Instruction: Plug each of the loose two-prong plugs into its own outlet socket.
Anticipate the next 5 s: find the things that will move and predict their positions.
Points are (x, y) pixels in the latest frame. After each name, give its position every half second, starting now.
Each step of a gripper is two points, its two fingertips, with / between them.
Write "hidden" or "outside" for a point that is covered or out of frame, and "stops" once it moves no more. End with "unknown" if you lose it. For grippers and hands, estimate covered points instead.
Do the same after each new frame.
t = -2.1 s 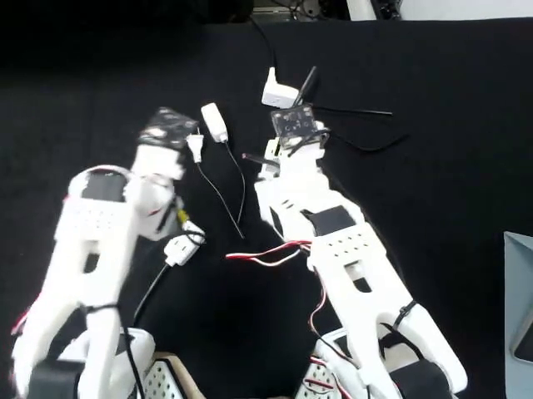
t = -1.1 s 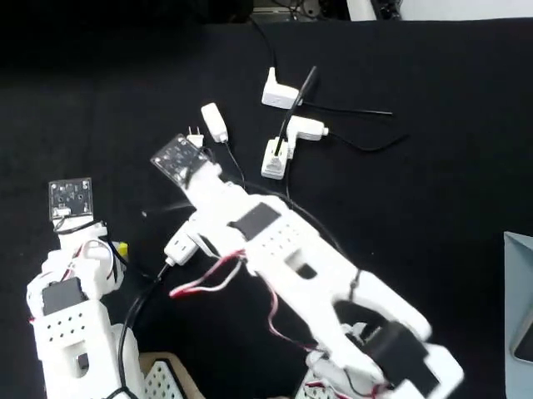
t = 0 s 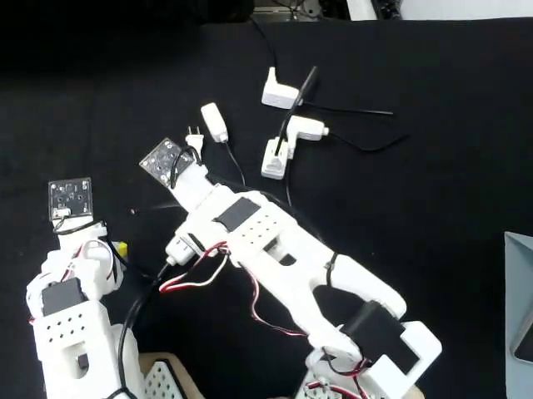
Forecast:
white outlet socket with black cord: (186, 244) (188, 246) (199, 234) (261, 180) (340, 163) (342, 165) hidden (340, 159) stops
right gripper: (191, 239)/(199, 231) (191, 242)/(199, 234) (202, 229)/(211, 221) (268, 172)/(279, 166) (344, 153)/(359, 149) (317, 155)/(343, 147) (241, 148)/(264, 138) (211, 138)/(233, 128) (205, 135)/(226, 125) stops

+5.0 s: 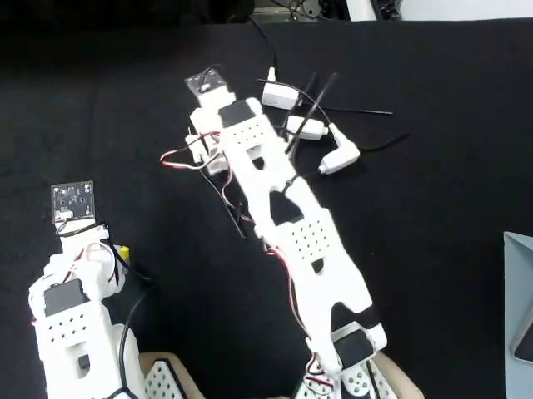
white outlet socket with black cord: hidden hidden hidden hidden (202, 268) (196, 275) (209, 280) (218, 285) (218, 285) (215, 283) (199, 273)
left gripper: (101, 248)/(128, 249) (101, 248)/(128, 249) (101, 248)/(128, 249) (99, 249)/(126, 250) (85, 253)/(110, 251) (72, 259)/(97, 251) (109, 259)/(142, 262) (151, 262)/(187, 277) (203, 273)/(224, 308) (204, 273)/(226, 316) (190, 265)/(209, 301)
right gripper: (207, 137)/(225, 128) (206, 136)/(223, 127) (205, 147)/(223, 137) (215, 215)/(232, 202) (198, 258)/(213, 241) (201, 217)/(219, 195) (274, 190)/(298, 177) (337, 169)/(366, 164) (357, 172)/(385, 170) stops

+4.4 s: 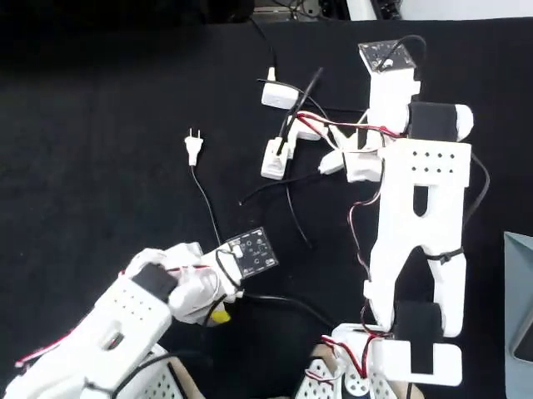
white outlet socket with black cord: (218, 285) (202, 275) (186, 265) (174, 256) stops
left gripper: (207, 274)/(229, 319) (193, 267)/(213, 304) (179, 259)/(196, 288) (162, 245)/(180, 266) (159, 242)/(180, 264) (100, 245)/(135, 246) (88, 249)/(125, 244) stops
right gripper: (356, 173)/(385, 171) (356, 174)/(384, 172) (355, 175)/(383, 174) (355, 175)/(383, 174) (354, 175)/(382, 174) (275, 181)/(300, 174) (213, 187)/(234, 177) (193, 186)/(208, 178) (198, 169)/(208, 163) (204, 144)/(213, 139) (211, 130)/(219, 125)

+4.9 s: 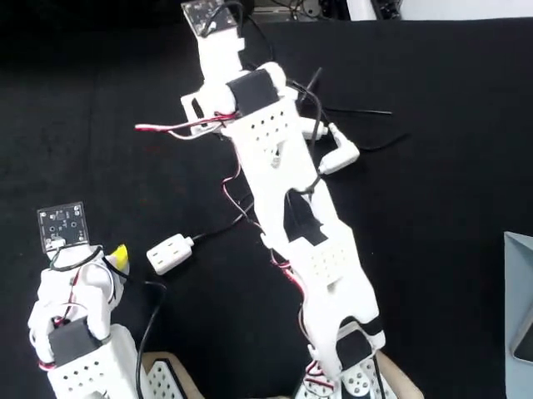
white two-prong plug with black cord: hidden hidden (193, 199) (193, 199) hidden hidden hidden hidden (295, 190) stops
right gripper: (209, 125)/(217, 121) (218, 151)/(230, 145) (227, 177)/(244, 169) (206, 200)/(224, 189) (190, 206)/(202, 196) (201, 180)/(211, 174) (250, 139)/(261, 139) (289, 165)/(298, 171) (295, 180)/(311, 188) (311, 191)/(329, 188) (332, 205)/(338, 187)

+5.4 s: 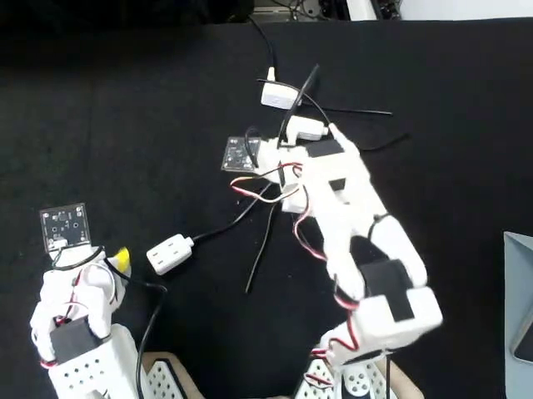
white outlet socket with black cord: (340, 159) hidden hidden hidden (362, 254) (364, 257) hidden hidden hidden hidden hidden
white two-prong plug with black cord: (344, 140) hidden hidden hidden hidden hidden (373, 237) stops
left gripper: (90, 251)/(127, 247) (91, 252)/(128, 250) (92, 252)/(128, 250) (92, 252)/(128, 250) (92, 252)/(128, 250) (92, 252)/(128, 250) (92, 252)/(128, 250) (92, 252)/(128, 250) (92, 252)/(128, 250) (92, 248)/(130, 245) (94, 227)/(137, 222)
right gripper: (316, 193)/(319, 174) (322, 199)/(325, 181) (324, 221)/(330, 204) (316, 255)/(327, 241) (317, 278)/(330, 265) (319, 284)/(332, 272) (316, 286)/(328, 274) (316, 287)/(327, 277) (316, 289)/(326, 280) (306, 286)/(315, 278) (257, 263)/(267, 252)

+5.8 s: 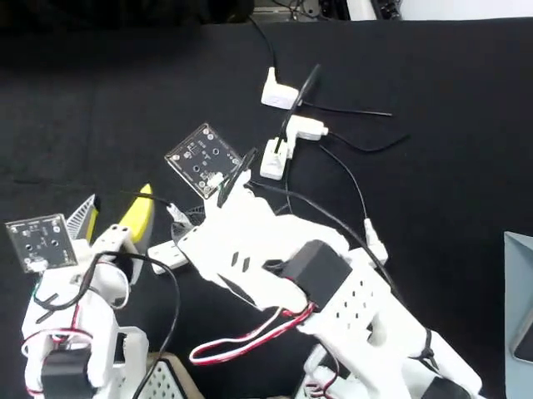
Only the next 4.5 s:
white outlet socket with black cord: (172, 255) (172, 255) (172, 255) (172, 255) (172, 255) (174, 251) (180, 240) (182, 235) stops
white two-prong plug with black cord: (182, 219) (191, 220) (192, 218) (228, 195) (252, 185) (256, 185) (256, 185) (239, 195) (211, 211) (183, 226)
left gripper: (97, 195)/(149, 184) (123, 192)/(177, 190) (73, 211)/(128, 199) (113, 239)/(152, 248) (145, 246)/(174, 273) (160, 239)/(185, 269) (169, 230)/(190, 255) (155, 228)/(178, 245) (125, 230)/(154, 237) (96, 233)/(130, 229)
right gripper: (180, 226)/(191, 212) (187, 227)/(198, 212) (187, 225)/(201, 214) (222, 204)/(237, 195) (245, 194)/(261, 186) (249, 194)/(264, 186) (249, 194)/(264, 186) (233, 203)/(247, 195) (206, 219)/(220, 210) (180, 235)/(192, 225)

